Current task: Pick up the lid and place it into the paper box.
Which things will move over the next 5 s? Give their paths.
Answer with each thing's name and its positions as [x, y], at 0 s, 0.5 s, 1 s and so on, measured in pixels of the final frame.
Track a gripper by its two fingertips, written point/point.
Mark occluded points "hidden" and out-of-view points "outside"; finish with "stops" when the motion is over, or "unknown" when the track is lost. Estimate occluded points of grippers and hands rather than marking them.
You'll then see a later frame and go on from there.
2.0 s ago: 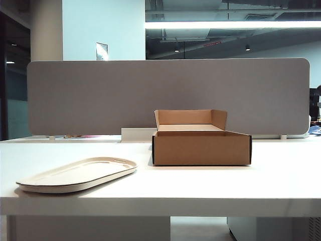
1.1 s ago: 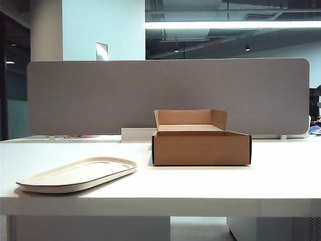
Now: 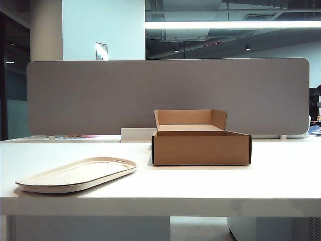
cream oblong lid: [78, 175] [78, 175] [78, 175] [78, 175] [78, 175] [78, 175] [78, 175] [78, 175] [82, 173] [99, 144] [108, 101]
robot's left gripper: outside [4, 77]/[4, 77] outside outside outside/[8, 176] [3, 192]/[19, 181] [4, 190]/[17, 180] [12, 190]/[20, 184] [20, 185]/[22, 184] [43, 153]/[44, 153] [59, 89]/[59, 88]

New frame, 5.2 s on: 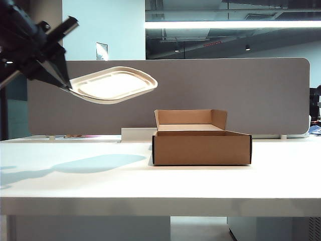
cream oblong lid: [112, 85] [153, 96] [179, 114] [193, 139] [194, 145] stops
robot's left gripper: [65, 88]/[66, 88] [108, 89]/[109, 89] [149, 97]/[149, 97] [146, 113]/[159, 111] [138, 76]/[147, 75] [108, 9]/[109, 9] [61, 18]/[61, 18] outside outside outside outside

